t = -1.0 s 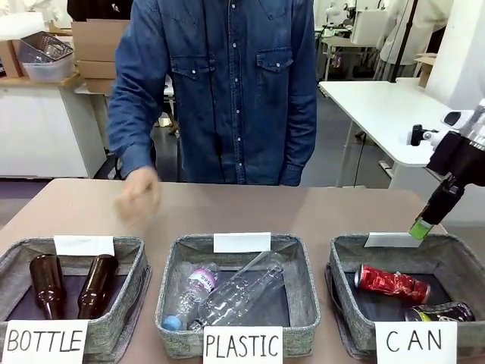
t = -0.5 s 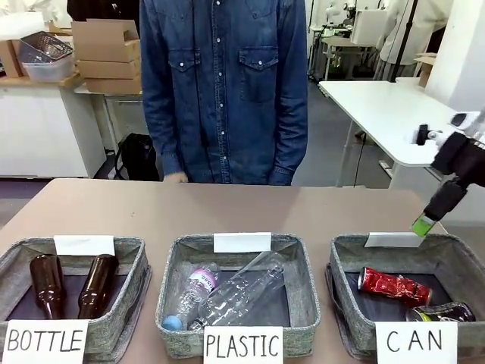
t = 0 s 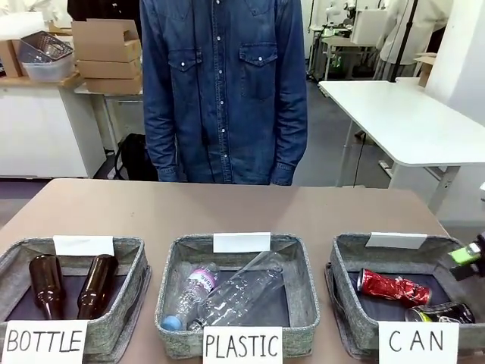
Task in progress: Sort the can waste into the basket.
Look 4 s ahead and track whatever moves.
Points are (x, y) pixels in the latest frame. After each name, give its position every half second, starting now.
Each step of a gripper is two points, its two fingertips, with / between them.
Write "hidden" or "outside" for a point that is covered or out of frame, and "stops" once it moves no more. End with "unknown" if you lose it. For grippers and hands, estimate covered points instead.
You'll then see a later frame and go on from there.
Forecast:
robot's left gripper: outside outside outside outside/(15, 109) (12, 80)/(32, 130) (5, 74)/(27, 124) stops
robot's right gripper: (454, 277)/(454, 260) (444, 276)/(447, 253) (449, 278)/(451, 256) (449, 278)/(451, 256) (449, 277)/(452, 254) outside (482, 231)/outside stops

